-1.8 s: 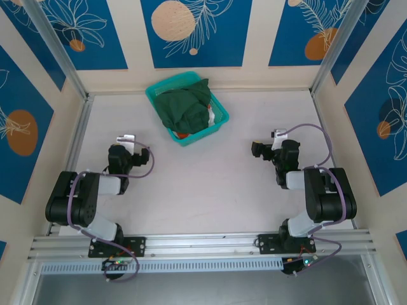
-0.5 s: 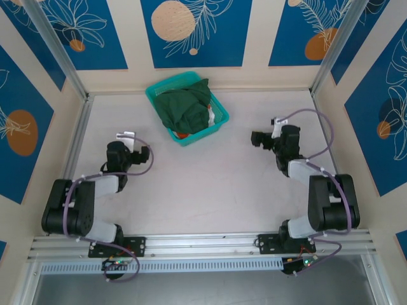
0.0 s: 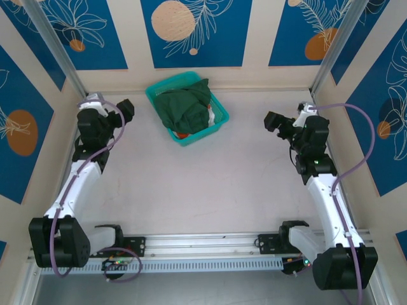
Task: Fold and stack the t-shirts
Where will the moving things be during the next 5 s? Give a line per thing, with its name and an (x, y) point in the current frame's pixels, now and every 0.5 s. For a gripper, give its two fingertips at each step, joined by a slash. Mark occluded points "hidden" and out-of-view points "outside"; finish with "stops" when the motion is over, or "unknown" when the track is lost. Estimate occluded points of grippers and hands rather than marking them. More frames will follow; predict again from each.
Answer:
green t-shirt: (185, 109) (185, 109) (185, 109) (182, 91) (178, 82) (170, 107) (162, 131) (158, 152) (163, 156) (167, 159) (174, 165)
teal basket with clothes: (188, 109) (188, 109) (188, 109) (188, 109) (188, 109) (188, 110) (188, 111) (220, 112) (263, 113) (300, 110) (304, 108)
robot's left gripper: (107, 111)/(127, 102) (154, 107)/(174, 100) (185, 108)/(194, 108) (188, 79)/(188, 79) (107, 53)/(107, 53) (73, 83)/(73, 83) (119, 102)/(119, 102) (138, 117)/(138, 117) (163, 125)/(163, 125) (184, 132)/(184, 132) (185, 130)/(197, 129)
robot's right gripper: (270, 113)/(291, 119) (251, 136)/(266, 145) (236, 153)/(253, 161) (239, 169)/(256, 176) (234, 148)/(250, 159) (209, 124)/(223, 135) (210, 128)/(212, 130) (260, 134)/(261, 137) (307, 149)/(308, 152) (316, 134)/(316, 137) (310, 116)/(313, 135)

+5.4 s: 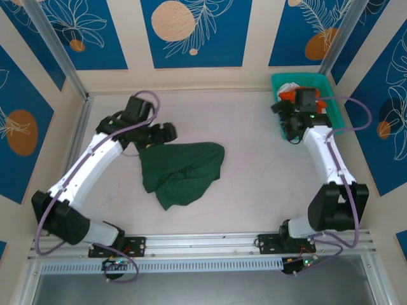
green t-shirt: (179, 169) (179, 169) (179, 169) (180, 169) (180, 168) (179, 164) (172, 156) (177, 159) (186, 131) (183, 133) (188, 139)
robot's left gripper: (153, 141)/(173, 136) (141, 193)/(154, 183) (153, 182)/(153, 182) (147, 181)/(147, 181) (146, 177)/(146, 177) (148, 161)/(148, 161) (131, 124)/(131, 124) (130, 137)/(130, 137) (109, 91)/(109, 91) (86, 70)/(86, 70) (131, 77)/(131, 77)
robot's right gripper: (276, 110)/(287, 128) (202, 183)/(219, 184) (160, 203)/(173, 196) (156, 201)/(167, 194) (164, 207)/(177, 200) (176, 197)/(176, 197) (228, 138)/(228, 138) (243, 134)/(243, 134) (271, 77)/(272, 77) (301, 74)/(301, 74) (261, 73)/(262, 73)

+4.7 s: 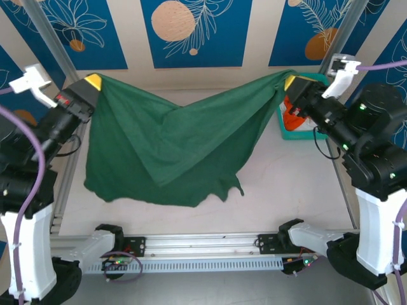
green t-shirt: (179, 142) (188, 124) (176, 81) (192, 151) (192, 151) (192, 151) (192, 151) (192, 151) (189, 151) (183, 152) (180, 153)
robot's left gripper: (99, 75)/(99, 75) (138, 54)/(138, 54) (122, 112)/(124, 111) (109, 162)/(124, 150) (154, 158)/(169, 152) (174, 134)/(187, 133) (177, 138)/(183, 138) (177, 139)/(177, 139) (127, 143)/(127, 143) (88, 166)/(88, 166) (87, 162)/(87, 162)
robot's right gripper: (290, 76)/(290, 76) (246, 54)/(246, 54) (247, 80)/(247, 80) (259, 136)/(274, 145) (243, 154)/(254, 161) (243, 154)/(251, 159) (242, 152)/(250, 158) (241, 151)/(250, 157) (242, 150)/(250, 155) (242, 149)/(250, 155) (245, 146)/(253, 152)

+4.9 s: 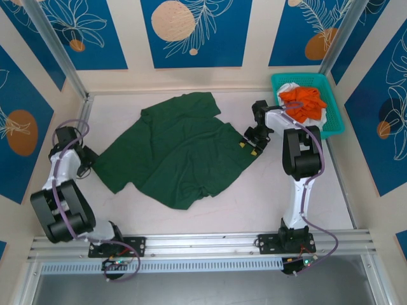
green t-shirt: (181, 152) (179, 153) (177, 154) (177, 154) (177, 154) (174, 154) (171, 153) (170, 151) stops
robot's left gripper: (89, 164)/(89, 164) (80, 178)/(80, 178) (68, 163)/(80, 152) (154, 125)/(165, 123) (165, 129)/(175, 127) (143, 141)/(154, 136) (141, 139)/(150, 131) (135, 123)/(148, 111) (159, 150)/(172, 146) (186, 188)/(198, 184) (179, 182)/(190, 177)
robot's right gripper: (244, 147)/(252, 152) (247, 144)/(255, 150) (249, 142)/(258, 149) (242, 142)/(249, 147) (240, 143)/(246, 147) (241, 129)/(247, 134) (234, 114)/(239, 120) (230, 98)/(238, 108) (243, 145)/(252, 153) (231, 182)/(239, 188) (228, 180)/(233, 185)

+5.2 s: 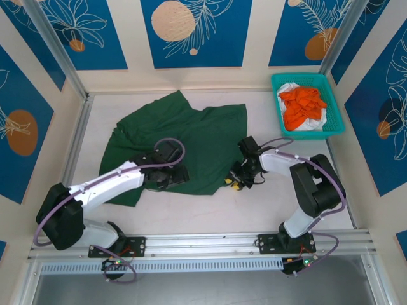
green t-shirt: (170, 150) (170, 150) (170, 150) (171, 150) (174, 152) (178, 154) (181, 155) (185, 157) stops
robot's left gripper: (173, 182)/(184, 178) (152, 177)/(163, 176) (146, 182)/(156, 182) (145, 182)/(156, 183) (142, 176)/(158, 177) (122, 193)/(136, 187) (129, 202)/(140, 195) (141, 210)/(151, 203) (140, 180)/(157, 169) (151, 120)/(163, 114) (166, 107)/(171, 104)
robot's right gripper: (228, 182)/(232, 186) (228, 181)/(229, 182) (230, 176)/(230, 176) (237, 178)/(238, 178) (246, 191)/(251, 195) (240, 183)/(248, 190) (235, 192)/(240, 196) (251, 191)/(256, 198) (256, 185)/(263, 195) (235, 176)/(245, 184) (231, 164)/(236, 168)

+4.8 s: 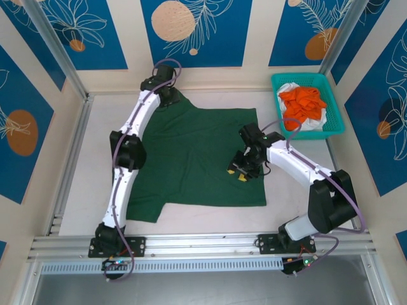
robot's left gripper: (166, 102)/(174, 99) (167, 105)/(170, 103) (148, 105)/(151, 102) (139, 100)/(145, 92) (142, 98)/(153, 89) (132, 192)/(143, 186) (120, 214)/(125, 210) (121, 218)/(127, 214) (129, 219)/(137, 213) (133, 216)/(136, 214) (133, 211)/(133, 211)
robot's right gripper: (232, 172)/(239, 177) (227, 158)/(232, 162) (230, 163)/(235, 167) (230, 166)/(238, 171) (251, 175)/(262, 184) (260, 203)/(269, 212) (258, 199)/(266, 206) (257, 200)/(264, 208) (257, 194)/(264, 202) (259, 193)/(265, 201) (262, 198)/(262, 198)

